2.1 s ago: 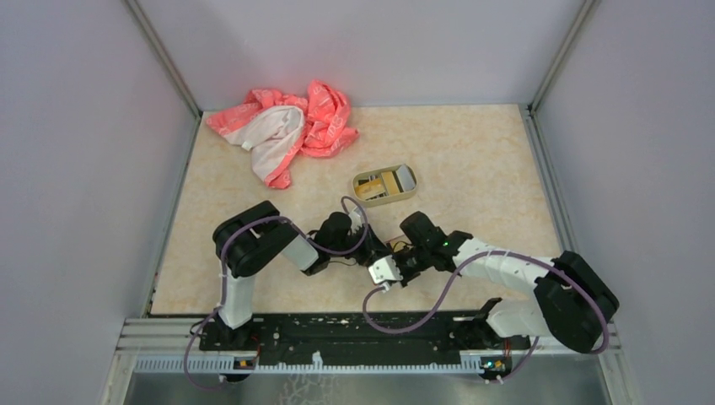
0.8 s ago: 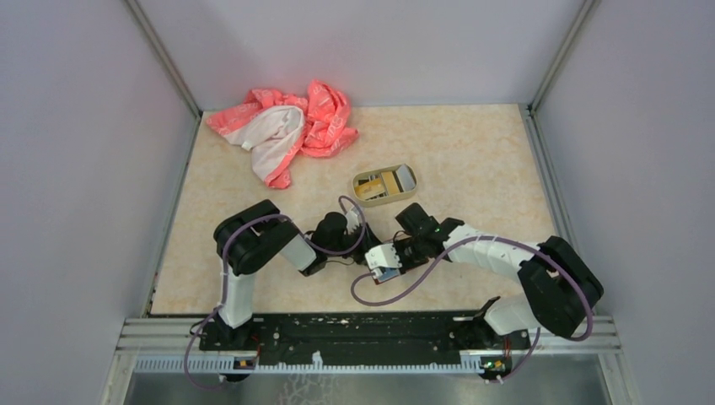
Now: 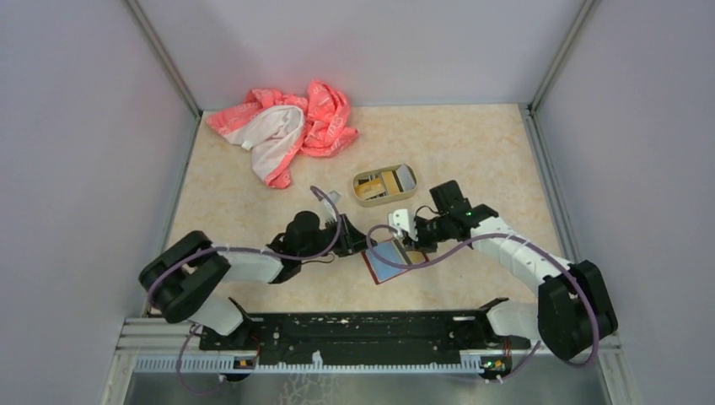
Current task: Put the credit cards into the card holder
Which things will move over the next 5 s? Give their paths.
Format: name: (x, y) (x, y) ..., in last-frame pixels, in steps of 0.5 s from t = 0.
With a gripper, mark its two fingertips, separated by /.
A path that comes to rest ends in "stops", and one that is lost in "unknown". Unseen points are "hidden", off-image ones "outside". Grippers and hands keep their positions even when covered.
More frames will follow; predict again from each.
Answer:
robot's left gripper: (374, 243)/(376, 243) (330, 234)/(347, 243) (334, 267)/(347, 266) (358, 270)/(369, 265) (372, 258)/(381, 252) (352, 245)/(363, 242) (335, 236)/(354, 242) (329, 249)/(346, 255) stops
robot's right gripper: (404, 249)/(403, 243) (405, 235)/(407, 213) (401, 245)/(402, 219) (405, 246)/(407, 220) (407, 245)/(410, 220) (410, 228)/(421, 200) (394, 154)/(403, 147) (398, 172)/(406, 168) (401, 171)/(410, 167) (402, 174)/(410, 172) (399, 179)/(406, 177)

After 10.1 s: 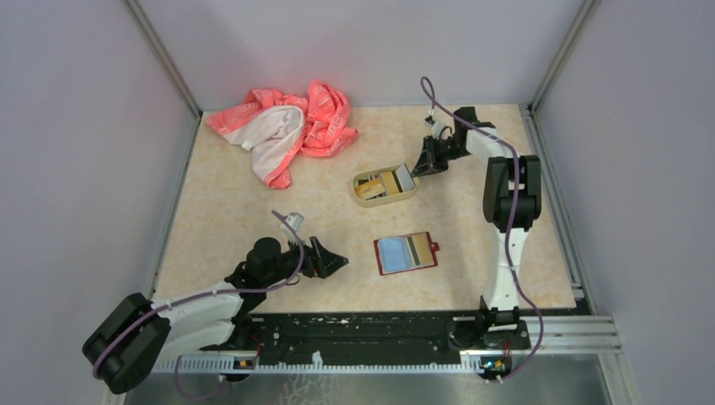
yellow credit card: (409, 177) (411, 176) (416, 171) (417, 163) (406, 160) (387, 195) (381, 199) (375, 206) (372, 226) (371, 236) (371, 238)
robot's left gripper: (331, 255)/(347, 259) (331, 256)/(347, 259) (333, 253)/(348, 257) (337, 249)/(349, 254) (339, 232)/(349, 245) (357, 217)/(363, 234) (381, 218)/(385, 228) (383, 218)/(383, 218) (373, 241)/(373, 241) (370, 251)/(370, 251) (370, 251)/(370, 251)
robot's right gripper: (411, 176)/(412, 176) (414, 176)/(414, 176) (421, 169)/(421, 169) (422, 162)/(422, 162) (412, 160)/(412, 160) (393, 196)/(393, 196) (385, 201)/(385, 201) (382, 211)/(382, 207) (382, 220)/(382, 208) (373, 236)/(372, 232) (372, 234)/(371, 231)

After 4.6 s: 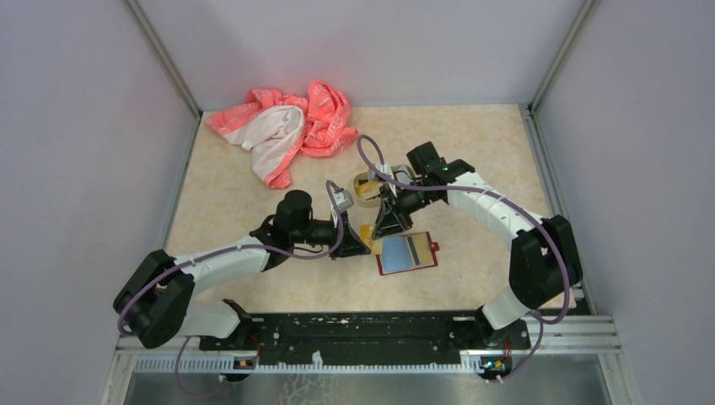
yellow credit card: (371, 238) (371, 238) (375, 236) (392, 239) (409, 242) (416, 245) (415, 248) (414, 250) (413, 252) stops
robot's left gripper: (370, 251)/(370, 251) (370, 250)/(370, 250) (360, 238)/(368, 253) (347, 250)/(357, 256) (385, 254)/(389, 256) stops
robot's right gripper: (372, 237)/(371, 235) (372, 234)/(372, 231) (377, 229)/(377, 229) (406, 213)/(406, 213) (419, 226)/(419, 226) (419, 238)/(419, 238) (418, 240)/(418, 240) (417, 243)/(417, 243) (417, 244)/(417, 244) (414, 248)/(414, 248) (412, 249)/(412, 249)

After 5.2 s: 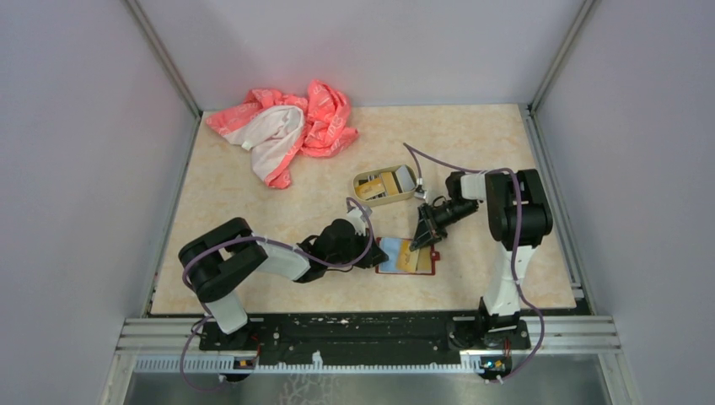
robot's left gripper: (386, 256)/(387, 257) (388, 256)/(389, 256) (388, 256)/(391, 257) (406, 261)/(410, 263) (416, 257)/(420, 259) (415, 256)/(420, 258) (416, 257)/(422, 259) (407, 254)/(417, 257) (400, 249)/(413, 254) (389, 251)/(404, 260) (357, 241)/(364, 244)
robot's right gripper: (411, 250)/(411, 250) (408, 250)/(408, 250) (404, 250)/(405, 251) (404, 250)/(405, 251) (404, 250)/(406, 251) (404, 250)/(406, 251) (405, 250)/(406, 251) (404, 250)/(406, 250) (403, 250)/(406, 250) (414, 233)/(417, 232) (406, 263)/(405, 255)

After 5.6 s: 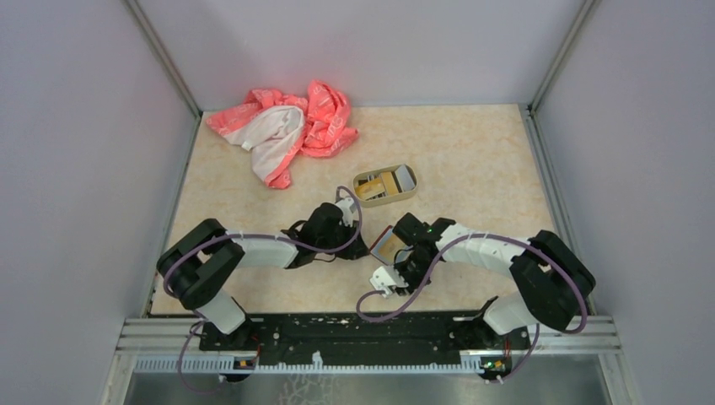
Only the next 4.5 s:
robot's left gripper: (365, 250)/(369, 251) (373, 256)/(376, 257) (369, 256)/(375, 259) (369, 243)/(377, 247) (348, 230)/(359, 236) (356, 235)/(365, 240) (369, 243)/(376, 243) (377, 244)/(383, 244) stops
robot's right gripper: (403, 294)/(402, 292) (411, 280)/(409, 278) (417, 259)/(415, 253) (406, 247)/(406, 241) (405, 247)/(405, 240) (395, 230)/(396, 226) (401, 237)/(402, 235) (403, 240)/(404, 239) stops

